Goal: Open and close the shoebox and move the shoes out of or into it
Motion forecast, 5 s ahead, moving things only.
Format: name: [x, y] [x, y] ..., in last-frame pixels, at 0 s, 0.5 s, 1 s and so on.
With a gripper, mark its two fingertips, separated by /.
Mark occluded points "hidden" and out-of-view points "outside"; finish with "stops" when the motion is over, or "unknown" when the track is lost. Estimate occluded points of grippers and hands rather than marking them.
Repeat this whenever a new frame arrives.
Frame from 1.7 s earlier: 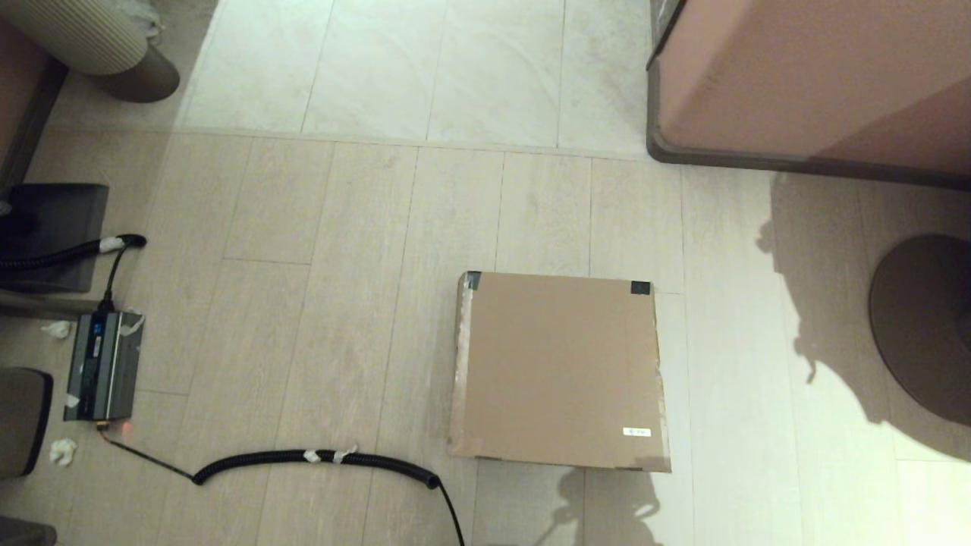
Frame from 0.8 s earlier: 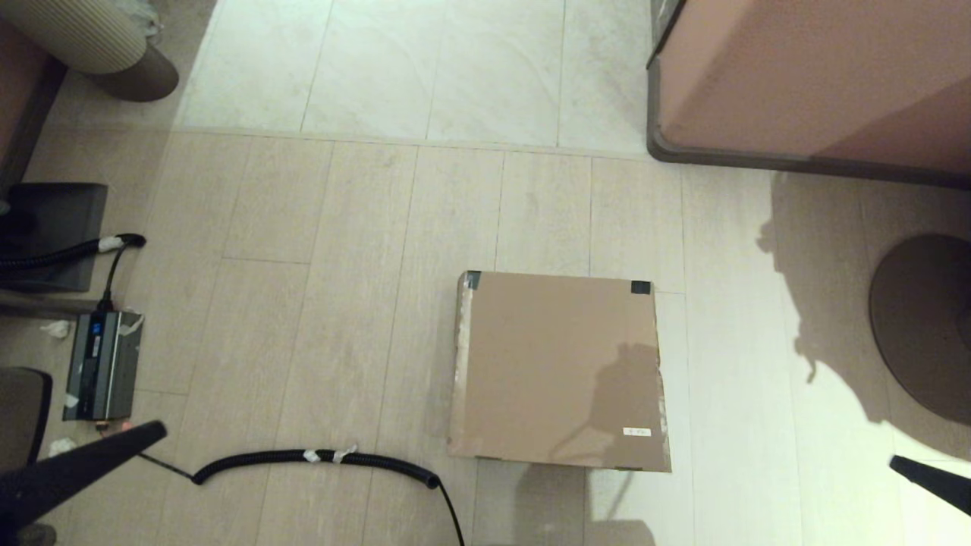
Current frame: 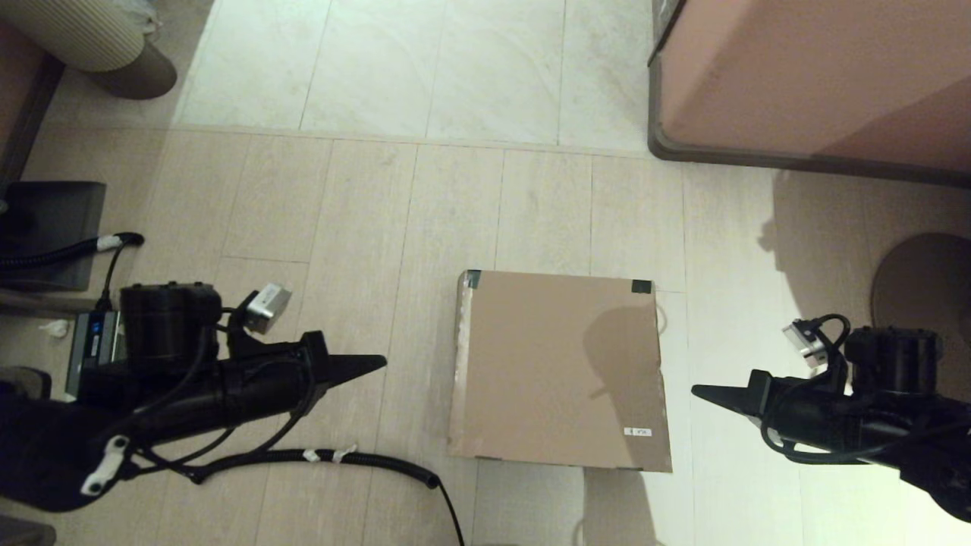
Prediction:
brown cardboard shoebox: [560, 372] [560, 372] [560, 372] [560, 372] [560, 372] [562, 371] [565, 365] [569, 360] [574, 332] [579, 294] [584, 255]
robot's left gripper: [374, 370]/[375, 369] [404, 373]/[405, 372] [420, 374]/[421, 373] [439, 373]/[440, 372] [447, 377]/[448, 376] [452, 373]/[453, 373] [455, 346]/[456, 346] [456, 325]/[457, 324] [458, 305]/[459, 304] [469, 274]/[470, 273] [465, 273]/[467, 273]
robot's right gripper: [695, 388]/[696, 388] [693, 405]/[694, 406] [681, 423]/[683, 424] [666, 417]/[667, 418] [651, 417]/[652, 418] [649, 413]/[650, 413] [659, 408]/[660, 409] [675, 381]/[676, 382] [692, 320]/[692, 322] [700, 268]/[700, 269] [694, 228]/[694, 230]

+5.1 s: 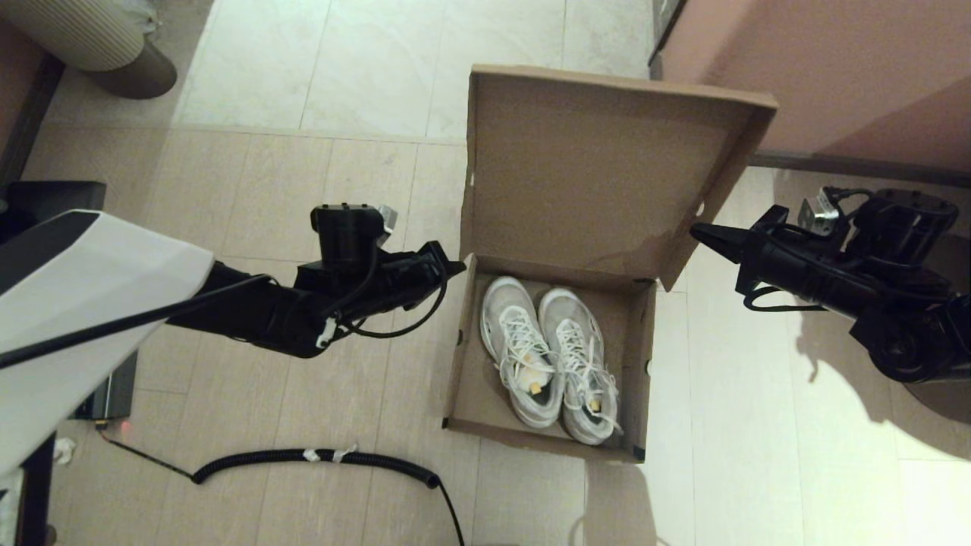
brown cardboard shoebox: [583, 249] [560, 297] stops
robot's left gripper: [462, 273]/[463, 272] [434, 269]/[436, 268] [382, 313]/[384, 312] [409, 321]/[411, 320] [421, 344]/[422, 344] [409, 353]/[411, 353] [411, 350]/[413, 349] [411, 338]/[413, 338] [409, 334]/[411, 334] [407, 329]/[409, 329] [402, 325]/[404, 325]
robot's right gripper: [694, 225]/[694, 227] [720, 243]/[720, 245] [712, 324]/[714, 325] [687, 352]/[689, 353] [614, 358]/[616, 358] [592, 369]/[594, 369] [571, 392]/[603, 389] [539, 387]/[589, 383] [530, 398]/[583, 394] [541, 388]/[572, 386] [549, 386]/[560, 385]

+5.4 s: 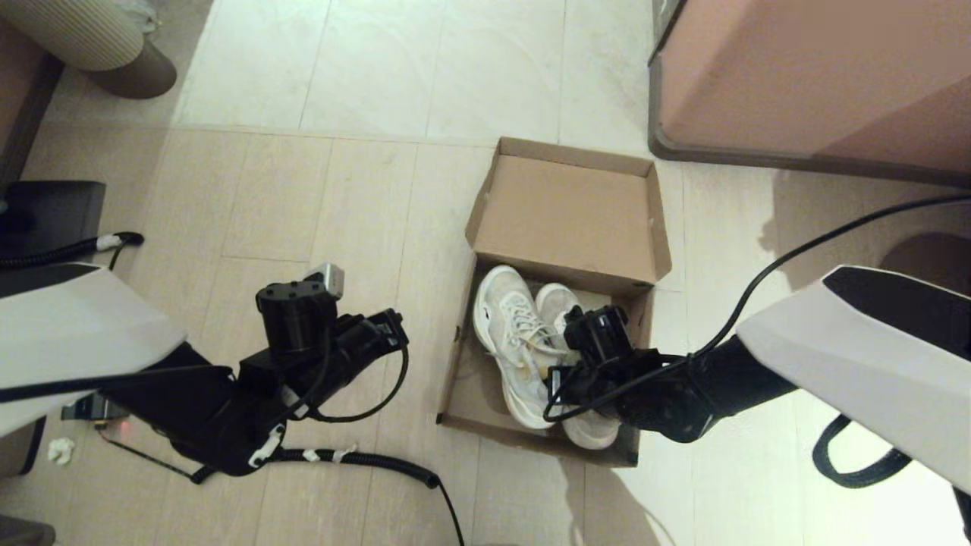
white sneaker with yellow tag: [517, 346] [542, 327] [649, 275] [755, 255] [740, 285] [723, 293] [727, 302] stops
white sneaker: [577, 365] [617, 352] [742, 315] [837, 300] [804, 321] [773, 329] [772, 342] stops
robot's left gripper: [396, 321]/[398, 321] [391, 318]/[393, 317] [353, 334]/[355, 333] [349, 315]/[351, 314] [350, 313]/[352, 312] [347, 313]/[349, 313] [335, 323]/[337, 322] [325, 324]/[327, 323] [309, 347]/[311, 346] [313, 360]/[315, 359] [376, 342]/[378, 342]
robot's right gripper: [555, 376]/[566, 376] [585, 357]/[598, 357] [715, 304]/[732, 308] [803, 283]/[819, 289] [773, 312]/[786, 317] [750, 326]/[761, 331] [747, 338]/[772, 348] [749, 339]/[798, 358] [778, 330]/[816, 343] [729, 307]/[731, 308] [659, 297]/[661, 297]

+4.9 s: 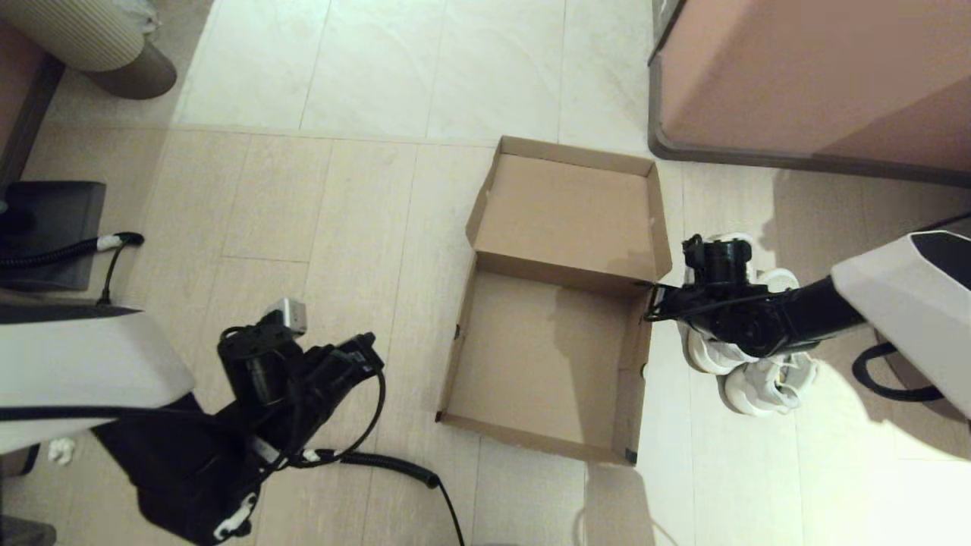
robot's left gripper: [369, 344]/[371, 343] [425, 351]/[427, 351] [441, 375]/[443, 375] [445, 398]/[447, 398] [424, 382]/[426, 382] [430, 354]/[432, 354] [423, 355]/[425, 355] [429, 353]/[431, 353] [436, 399]/[438, 399] [423, 406]/[424, 406] [404, 364]/[406, 363]
robot's right gripper: [664, 297]/[665, 297] [649, 304]/[651, 305] [637, 298]/[639, 298] [644, 306]/[646, 306] [657, 336]/[659, 337] [644, 355]/[646, 355] [644, 369]/[646, 369] [642, 375]/[644, 375] [646, 401]/[648, 401] [655, 409]/[657, 409] [736, 342]/[738, 342]

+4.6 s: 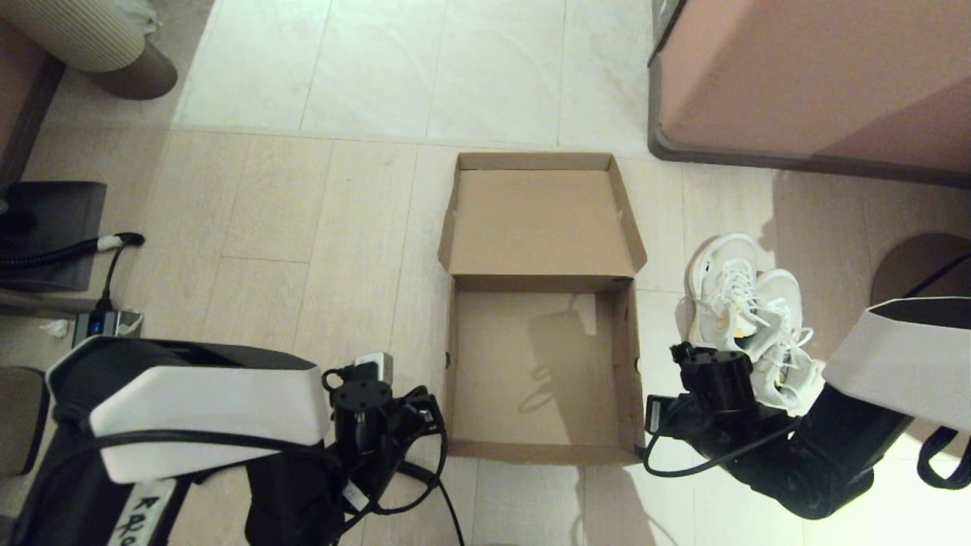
white sneaker with yellow tag: [727, 303] [727, 303] [727, 303] [727, 303] [727, 303] [725, 307] [730, 329] [763, 330] [758, 309] [658, 312] [558, 315]
white sneaker: [771, 344] [771, 344] [771, 344] [771, 344] [770, 344] [771, 347] [787, 365] [832, 374] [831, 360] [730, 352] [630, 343]
robot's left gripper: [422, 396]/[424, 395] [392, 356]/[394, 355] [356, 346]/[358, 346] [352, 348]/[354, 348] [348, 355]/[350, 354] [344, 359]/[346, 358] [346, 373]/[349, 373] [333, 407]/[335, 407] [284, 395]/[286, 395] [278, 349]/[281, 348] [264, 289]/[266, 288]
robot's right gripper: [660, 402]/[662, 402] [765, 325]/[769, 326] [779, 314]/[822, 334] [754, 322]/[802, 354] [740, 326]/[789, 360] [742, 345]/[765, 360] [760, 374]/[771, 379] [820, 377]/[833, 384] [831, 340]/[843, 346] [732, 318]/[743, 321] [615, 352]/[626, 352]

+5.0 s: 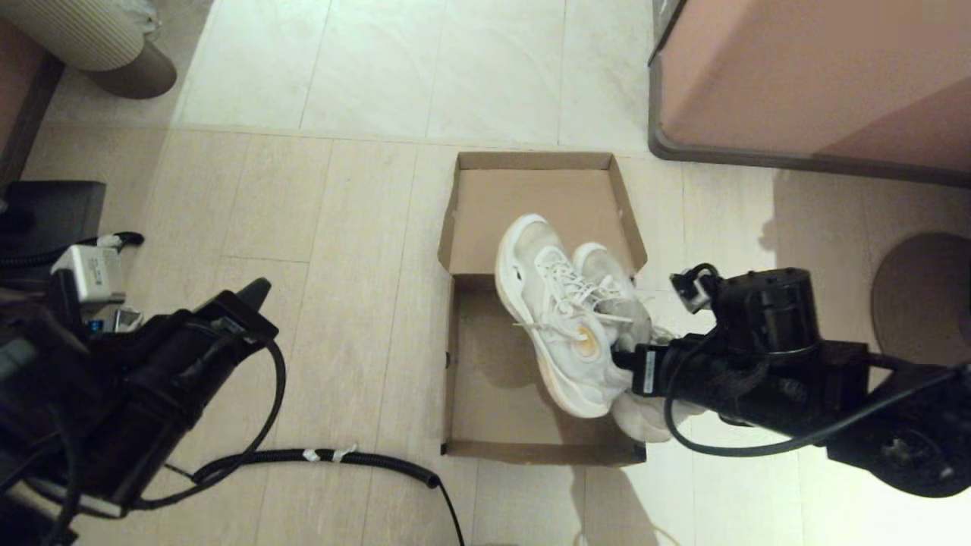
brown cardboard shoebox: [542, 308] [542, 308] [542, 308] [542, 308] [542, 308] [542, 309] [542, 310] [542, 310] [542, 314] [545, 323] [546, 328]
white sneaker with yellow tag: [558, 315] [517, 341] [500, 352] [508, 363] [518, 367] [516, 371] [514, 372] [513, 373] [511, 376] [511, 385] [510, 388]
white sneaker: [630, 343] [583, 360] [562, 364] [564, 375] [574, 379] [571, 374] [570, 374] [568, 374] [567, 379] [567, 392] [567, 396]
robot's left gripper: [264, 289]/[266, 288] [250, 283]/[252, 281] [245, 298]/[247, 297] [237, 305]/[240, 304] [241, 312]/[243, 310] [238, 312]/[240, 311] [236, 306]/[238, 305] [241, 300]/[243, 299] [241, 294]/[243, 293] [240, 293]/[242, 292] [249, 287]/[251, 286]
robot's right gripper: [615, 352]/[626, 352] [562, 376]/[572, 376] [546, 382]/[556, 381] [551, 391]/[561, 390] [559, 393]/[571, 392] [547, 393]/[587, 389] [584, 407]/[586, 407] [576, 420]/[578, 420] [563, 418]/[565, 418] [573, 436]/[575, 435] [584, 445]/[586, 444]

